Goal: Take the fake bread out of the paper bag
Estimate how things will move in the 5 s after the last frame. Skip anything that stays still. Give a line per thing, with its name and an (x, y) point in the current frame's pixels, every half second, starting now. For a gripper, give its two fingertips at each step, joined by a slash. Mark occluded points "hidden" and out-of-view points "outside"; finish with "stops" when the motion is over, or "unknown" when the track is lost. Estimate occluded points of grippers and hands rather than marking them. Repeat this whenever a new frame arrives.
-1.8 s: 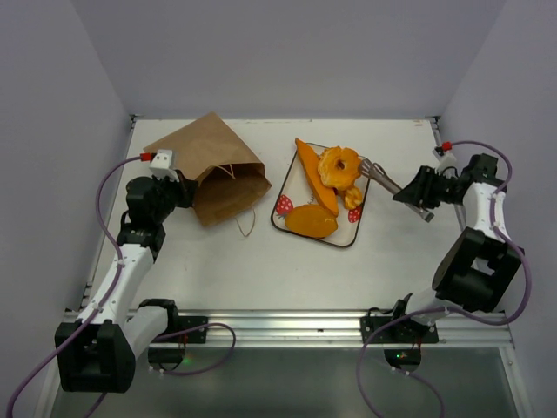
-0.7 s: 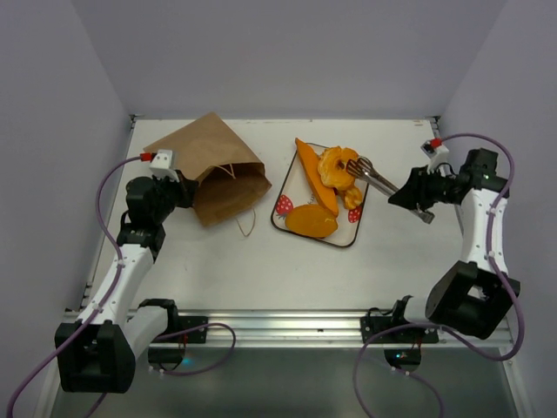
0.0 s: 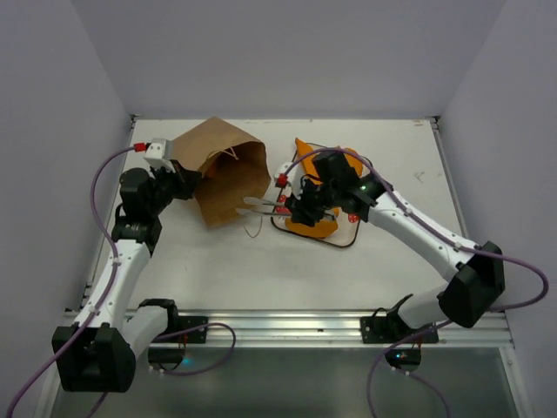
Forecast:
metal tongs: (284, 210) (261, 194) (254, 192) (251, 191) (252, 193) (249, 190) (249, 186) (256, 182) (264, 179) (266, 183) (263, 186)
orange bread chunk: (204, 167) (211, 171) hidden hidden hidden hidden hidden hidden (225, 170) hidden (220, 167)
robot's left gripper: (200, 172)/(200, 172) (207, 175)/(207, 175) (210, 171)/(210, 171) (212, 173)/(212, 173) (213, 176)/(213, 176) (213, 178)/(213, 178) (213, 179)/(213, 179) (213, 179)/(213, 179) (215, 176)/(215, 176) stops
robot's right gripper: (293, 219)/(296, 208) (264, 202)/(271, 193) (253, 204)/(260, 196) (255, 205)/(263, 198) (257, 209)/(265, 201) (253, 209)/(261, 202) (251, 201)/(257, 197) (256, 195)/(261, 191) (267, 187)/(272, 183) (270, 196)/(274, 193) (267, 198)/(273, 193)

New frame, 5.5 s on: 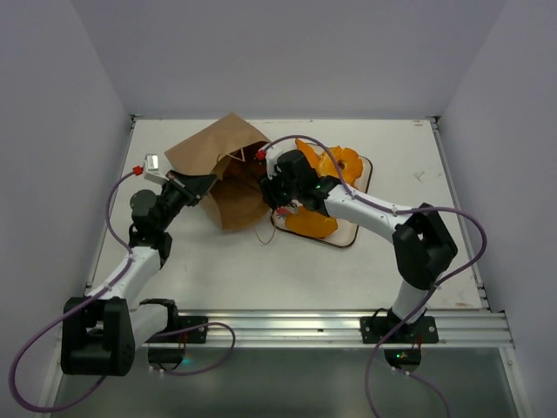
metal tongs: (259, 185) (254, 182) (252, 182) (255, 182) (260, 181) (258, 182) (250, 181) (247, 181) (252, 183) (260, 183) (268, 183)
robot's right gripper: (264, 199)/(273, 191) (258, 195)/(268, 188) (255, 197)/(264, 189) (256, 194)/(265, 187) (262, 195)/(272, 187) (261, 197)/(271, 189) (253, 195)/(262, 188) (251, 197)/(260, 191) (255, 197)/(262, 192) (262, 193)/(268, 188) (270, 193)/(276, 189)

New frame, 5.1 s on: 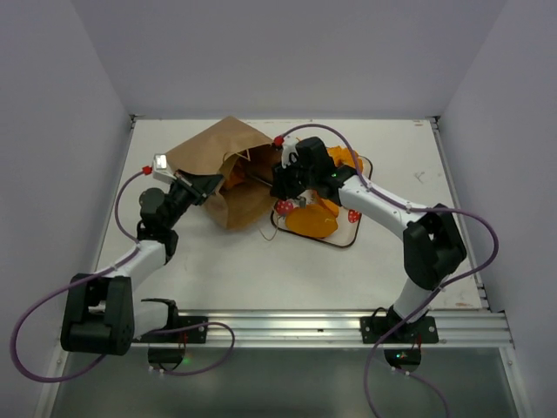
brown paper bag: (224, 169) (223, 166) (224, 163) (223, 162) (222, 160) (221, 158) (220, 156) (218, 153) stops
metal tongs: (269, 183) (275, 182) (285, 183) (289, 185) (297, 183) (305, 182) (310, 183) (320, 184) (330, 187) (338, 197) (341, 201)
orange bread chunk: (230, 172) (235, 176) (243, 176) (244, 178) (251, 175) (257, 172) (262, 172) (272, 171) (283, 174) (292, 186) (295, 188)
robot's left gripper: (221, 175)/(221, 175) (221, 173)/(221, 173) (219, 171)/(219, 171) (219, 167)/(219, 167) (218, 166)/(218, 166) (217, 165)/(217, 165) (217, 163)/(217, 163) (216, 157)/(216, 157) (214, 158)/(214, 158) (207, 156)/(207, 156) (204, 155)/(204, 155)
robot's right gripper: (271, 193)/(277, 189) (275, 193)/(280, 190) (288, 190)/(293, 187) (290, 193)/(295, 190) (300, 192)/(304, 189) (308, 194)/(313, 191) (313, 192)/(318, 189) (320, 193)/(325, 191) (335, 196)/(340, 193) (341, 205)/(345, 203) (344, 212)/(348, 210)

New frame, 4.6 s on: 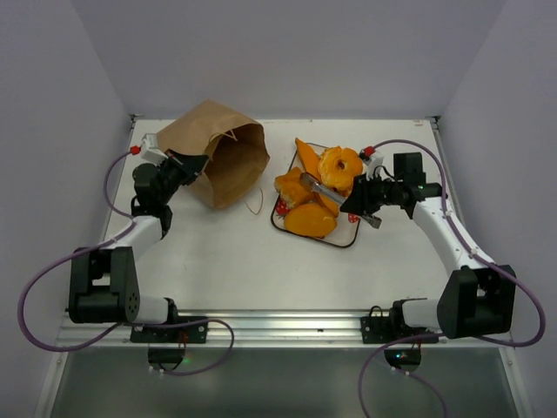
brown paper bag: (217, 152) (215, 151) (216, 154) (217, 156) (217, 156) (216, 157) (228, 142) (239, 134) (235, 141) (228, 139) (225, 139)
metal tongs: (339, 199) (342, 201) (343, 200) (346, 192) (352, 186) (355, 181) (358, 178) (361, 176) (363, 176) stops
robot's left gripper: (206, 156)/(206, 156) (204, 155)/(204, 155) (204, 159)/(204, 159) (204, 161)/(204, 161) (207, 167)/(207, 167) (200, 166)/(200, 166) (193, 147)/(193, 147) (198, 142)/(198, 142) (197, 137)/(197, 137) (193, 138)/(202, 134) (185, 123)/(201, 117)
robot's right gripper: (341, 208)/(345, 206) (344, 212)/(349, 210) (344, 211)/(353, 207) (348, 205)/(355, 202) (356, 198)/(363, 195) (360, 193)/(367, 190) (361, 191)/(369, 188) (364, 189)/(372, 186) (366, 188)/(373, 185) stops

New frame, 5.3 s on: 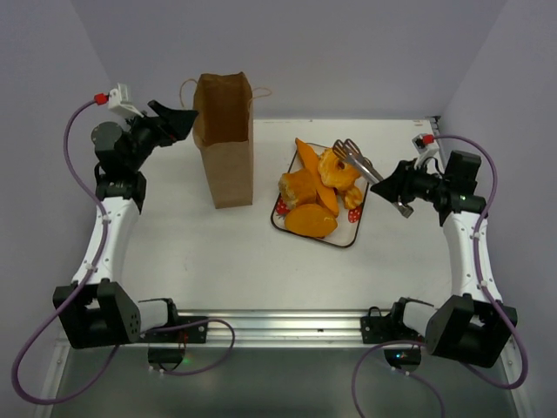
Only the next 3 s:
metal tongs: (369, 175) (397, 178) (413, 190) (408, 206) stops
robot's left gripper: (176, 116)/(195, 111) (146, 153)/(178, 153) (160, 188)/(189, 186) stops
robot's right gripper: (372, 187)/(380, 185) (399, 184)/(409, 184) (408, 202)/(419, 202) (399, 214)/(423, 213) (407, 202)/(437, 200) (417, 188)/(452, 190) (416, 196)/(451, 198)

